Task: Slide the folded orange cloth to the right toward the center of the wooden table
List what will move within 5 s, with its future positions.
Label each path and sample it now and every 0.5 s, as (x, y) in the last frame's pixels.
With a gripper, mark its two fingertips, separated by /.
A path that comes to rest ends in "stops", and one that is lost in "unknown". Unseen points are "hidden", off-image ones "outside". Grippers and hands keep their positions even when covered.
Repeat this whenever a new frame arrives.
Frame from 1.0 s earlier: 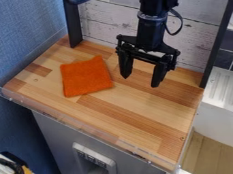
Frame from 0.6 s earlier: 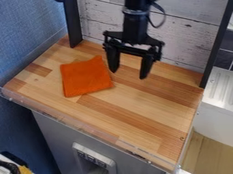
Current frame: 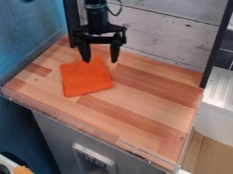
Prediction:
folded orange cloth: (86, 77) (86, 77) (86, 77) (88, 77) (93, 77) (99, 79) (106, 81) (110, 82) (113, 83) (117, 83) (117, 83)
black robot gripper: (87, 62)/(114, 62) (79, 62)/(100, 61) (82, 70)/(88, 69) (87, 76)/(90, 76) (93, 81)/(96, 81) (98, 83)/(102, 84) (105, 87)/(108, 88) (110, 88)/(113, 89) (114, 83)/(121, 85) (124, 71)/(141, 76) (131, 61)/(155, 68)

